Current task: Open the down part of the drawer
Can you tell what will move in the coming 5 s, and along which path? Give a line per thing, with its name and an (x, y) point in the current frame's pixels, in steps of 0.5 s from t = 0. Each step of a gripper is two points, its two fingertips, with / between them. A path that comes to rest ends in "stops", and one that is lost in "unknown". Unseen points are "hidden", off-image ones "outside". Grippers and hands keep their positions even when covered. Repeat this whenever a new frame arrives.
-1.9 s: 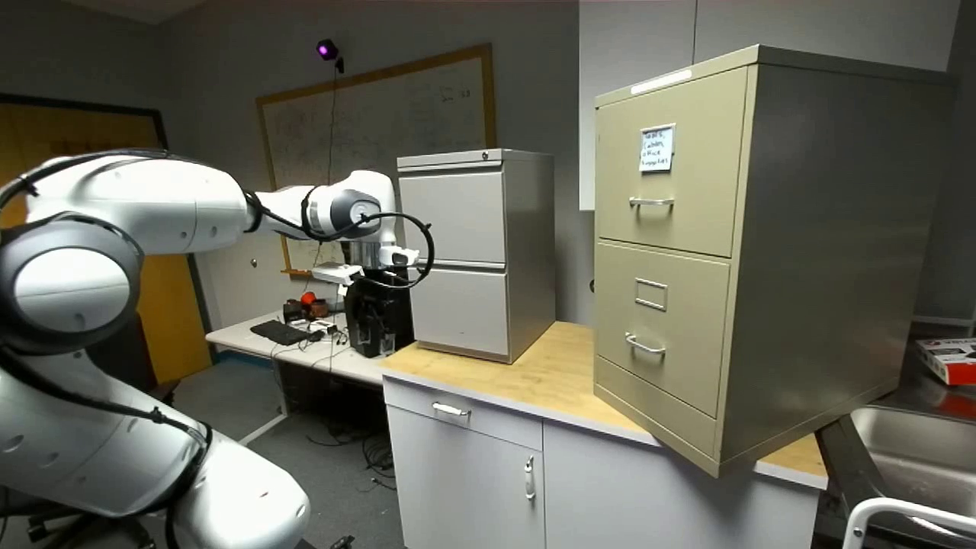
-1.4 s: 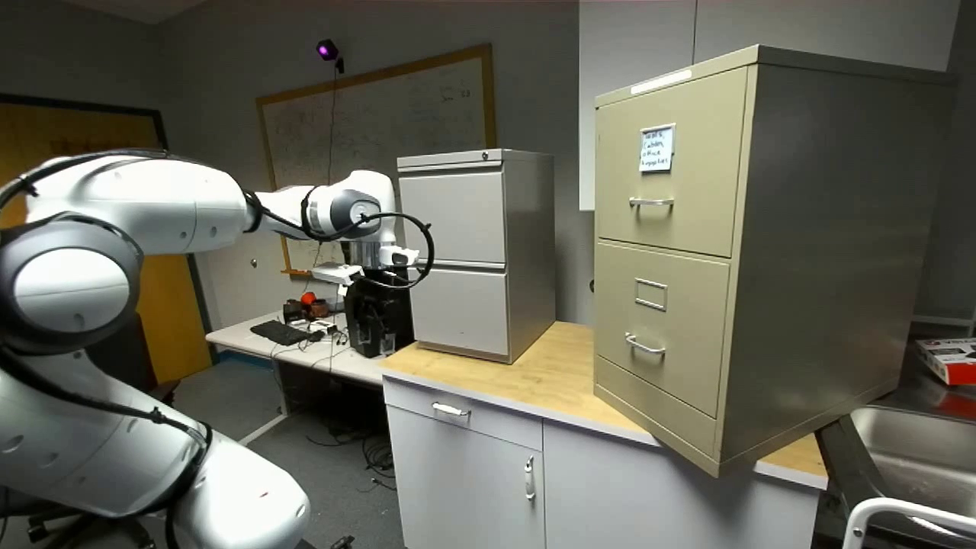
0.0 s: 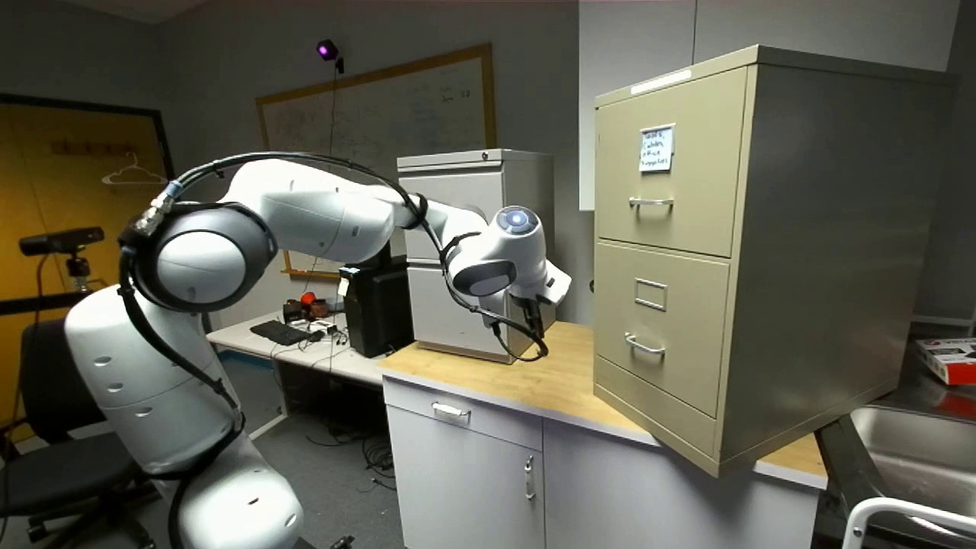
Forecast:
gripper: (536, 337)/(527, 306) (569, 351)/(566, 314) (596, 374)/(603, 336) (614, 367)/(629, 331) (628, 362)/(646, 328) (639, 354)/(652, 328) (640, 356)/(643, 349) (639, 358)/(642, 351) (638, 354)/(639, 350) stops

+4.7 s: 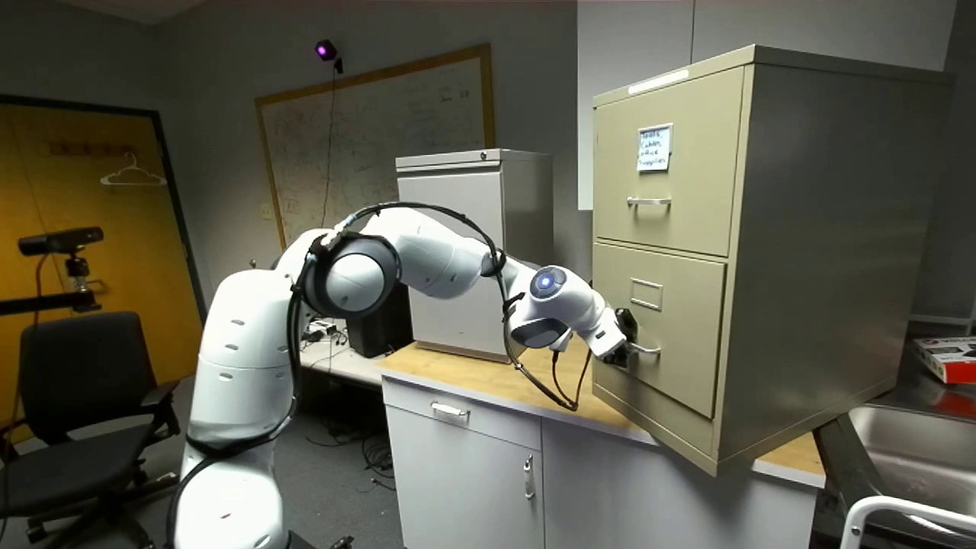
beige filing cabinet drawer: (656, 328) (653, 329) (649, 332) (645, 334) (636, 339) (629, 341) (625, 343) (614, 349) (606, 353) (603, 354) (598, 356)
gripper: (635, 352)/(635, 348) (630, 352)/(631, 349) (624, 354)/(625, 351) (615, 356)/(617, 353) (598, 359)/(600, 357) (585, 366)/(587, 364) (579, 368)/(581, 367) (554, 372)/(556, 371) (534, 379)/(536, 377) (533, 380)/(534, 378) (526, 382)/(528, 379)

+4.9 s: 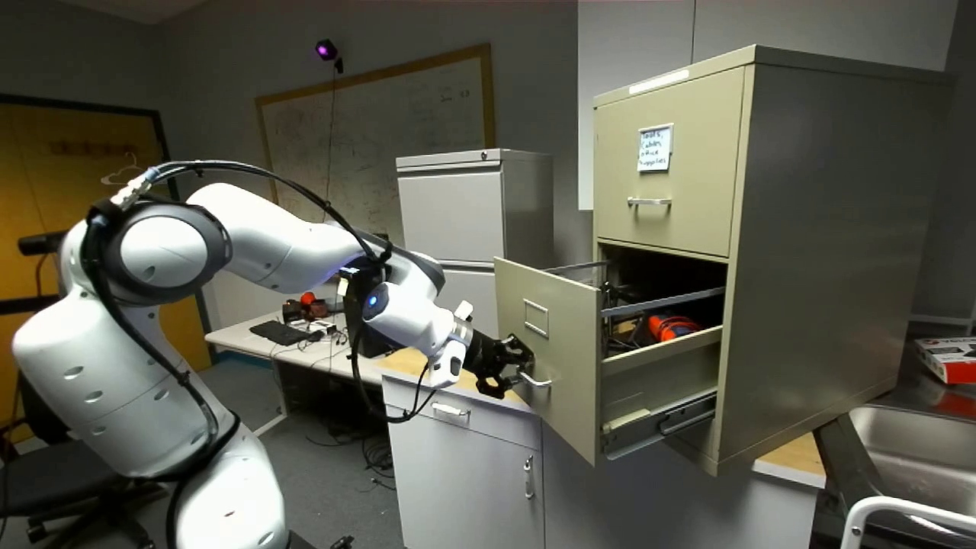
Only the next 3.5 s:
gripper: (528, 381)/(530, 379) (515, 385)/(516, 382) (502, 398)/(511, 383) (485, 415)/(509, 380) (486, 418)/(509, 380) (488, 422)/(506, 380) (488, 418)/(501, 375) (482, 406)/(492, 363)

